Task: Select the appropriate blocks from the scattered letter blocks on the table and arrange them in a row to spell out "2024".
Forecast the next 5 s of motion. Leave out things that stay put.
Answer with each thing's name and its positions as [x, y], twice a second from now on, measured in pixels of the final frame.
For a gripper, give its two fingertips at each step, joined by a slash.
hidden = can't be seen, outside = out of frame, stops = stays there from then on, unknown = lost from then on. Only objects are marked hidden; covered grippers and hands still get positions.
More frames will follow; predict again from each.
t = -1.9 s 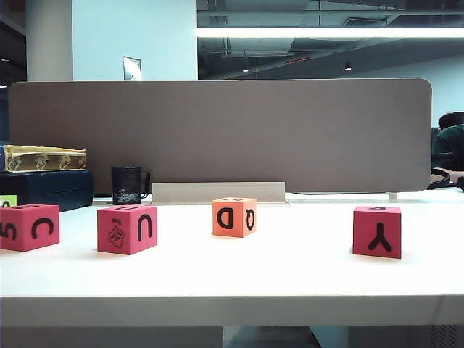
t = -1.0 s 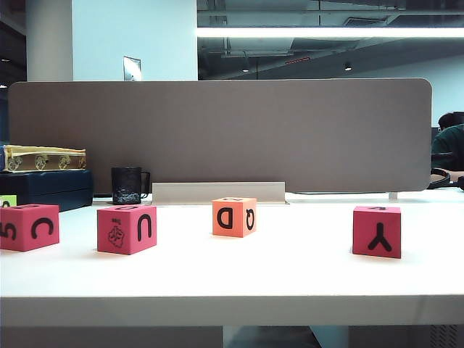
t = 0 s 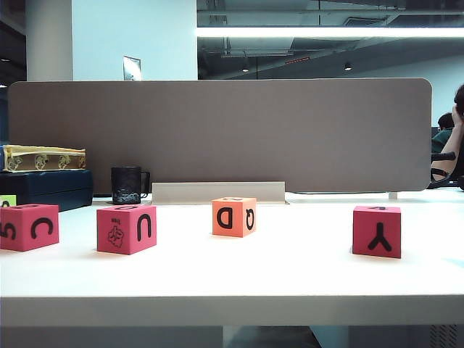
robot's left gripper: outside [10, 97]/[11, 97] [64, 66]/[66, 66] [59, 47]/[60, 46] [59, 52]/[60, 52] [60, 52]/[61, 51] [59, 53]/[60, 53] [57, 57]/[58, 56] [55, 59]/[57, 58] [53, 63]/[54, 62] [53, 63]/[54, 62]
robot's right gripper: outside [361, 52]/[361, 52] [327, 86]/[327, 86] [294, 120]/[294, 120] [295, 139]/[295, 139] [264, 152]/[265, 152] [247, 171]/[248, 171] [228, 170]/[249, 169] [221, 204]/[253, 203] [216, 221]/[249, 216] [224, 220]/[244, 217]

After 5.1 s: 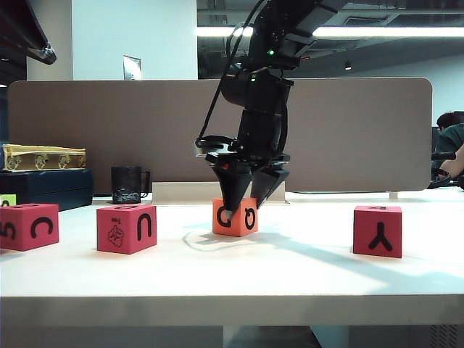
orange block with 2, Q and D: [235, 217] [224, 215] [226, 217] [207, 224] [198, 227] [198, 227] [194, 227] [178, 228] [168, 228] [153, 228] [145, 227]
pink block with 0 and tree: [127, 229] [127, 229] [127, 229] [127, 229] [127, 229] [127, 229] [127, 229] [127, 229] [125, 229] [110, 228] [101, 228]
robot's right gripper: [224, 219]/[244, 217] [209, 214]/[238, 218] [209, 215]/[240, 221] [186, 216]/[221, 224] [162, 210]/[221, 225] [188, 177]/[219, 185] [233, 212]/[234, 212] [199, 212]/[199, 212] [186, 210]/[187, 210] [177, 228]/[178, 228] [164, 222]/[164, 222]

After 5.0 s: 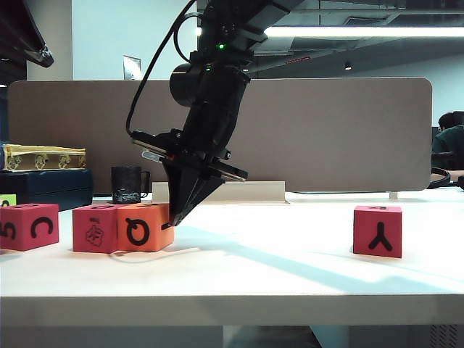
pink block with 0 and tree: [102, 228] [91, 228] stops
pink block with 2, 5 and C: [25, 227] [25, 227] [25, 227] [25, 227] [25, 227] [25, 227] [25, 227] [25, 227] [29, 227] [36, 227] [48, 227]
robot's left gripper: [50, 66]/[51, 65] [44, 67]/[46, 66] [38, 105]/[40, 104] [14, 164]/[52, 169] [2, 183]/[41, 189] [1, 198]/[42, 196] [1, 199]/[7, 199] outside outside [5, 237]/[6, 237] [34, 232]/[35, 232]
robot's right gripper: [165, 222]/[165, 222] [213, 210]/[214, 210] [264, 181]/[264, 181] [262, 152]/[263, 152] [262, 152]/[263, 153] [261, 153]/[261, 153] [261, 153]/[262, 153] [190, 118]/[190, 119] [174, 100]/[175, 100] [192, 73]/[193, 73] [193, 75]/[193, 75]

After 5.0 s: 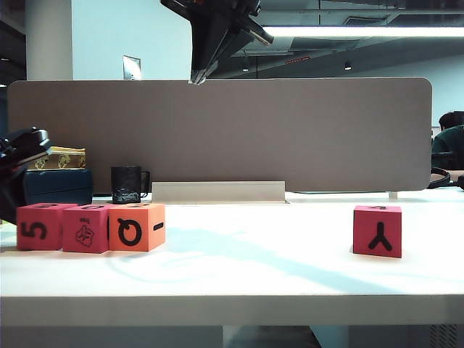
orange block with 2, Q and D: [137, 227] [163, 227] [184, 227] [202, 228] [207, 228] stops
pink block with 0 and tree: [91, 228] [118, 229] [138, 230] [157, 230] [162, 231] stops
pink block with 2, 5 and C: [46, 227] [75, 229] [96, 230] [113, 230] [118, 231] stops
robot's left gripper: [30, 232]/[32, 232] [63, 233]/[65, 233] [88, 235]/[89, 235] [104, 231]/[105, 231] [97, 174]/[98, 174] [124, 112]/[125, 111] [137, 87]/[138, 86] [136, 88]/[137, 88] stops
robot's right gripper: [193, 75]/[193, 75] [194, 75]/[194, 75] [205, 80]/[205, 80] [214, 82]/[214, 82] [265, 96]/[265, 96] [324, 105]/[324, 105] [352, 104]/[352, 104] [320, 86]/[320, 86] [319, 82]/[320, 82] [351, 32]/[351, 32] [389, 4]/[389, 4]

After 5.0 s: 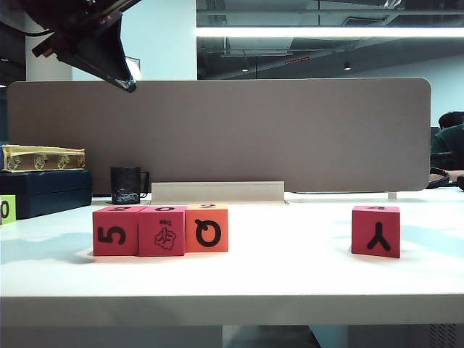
pink block with 4 and Y: [377, 232] [377, 232] [377, 232] [377, 232] [377, 232] [377, 232] [377, 232] [372, 231] [326, 223] [276, 228] [262, 220]
robot's right gripper: [389, 3]/[389, 3] outside outside [430, 69]/[430, 69] [356, 150]/[385, 164] [349, 171]/[405, 190] [355, 204]/[417, 221] [341, 222]/[398, 238] [304, 211]/[340, 225] [252, 221]/[287, 235] [237, 207]/[272, 223]

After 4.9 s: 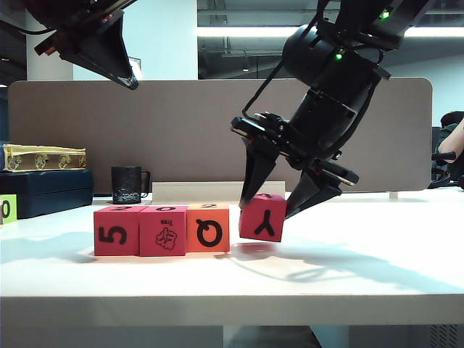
orange block with 2, Q and D: [207, 228] [207, 228] [207, 228] [207, 228] [204, 228] [194, 228] stops
pink block with 0 and tree: [162, 231] [162, 231] [162, 231] [162, 231] [159, 231] [149, 231] stops
pink block with 2, 5 and C: [118, 231] [118, 231] [118, 231] [118, 231] [115, 231] [105, 231] stops
pink block with 4 and Y: [262, 217] [262, 225] [262, 227] [262, 227] [256, 227] [238, 228] [234, 228] stops
robot's left gripper: [136, 88]/[137, 87] [136, 88]/[138, 87] [136, 89]/[137, 88] [135, 90]/[136, 89] [135, 90]/[136, 89] [135, 90]/[136, 89] [130, 93]/[131, 93] [96, 52]/[97, 52] [58, 60]/[59, 60] [55, 52]/[56, 52] [54, 50]/[55, 49]
robot's right gripper: [238, 207]/[272, 223] [228, 202]/[276, 225] [233, 185]/[278, 204] [274, 195]/[283, 198] [285, 220]/[286, 220] [254, 226]/[255, 227] [266, 197]/[267, 197] [200, 170]/[201, 170] [143, 196]/[144, 196] [127, 205]/[128, 205] [124, 209]/[124, 209]

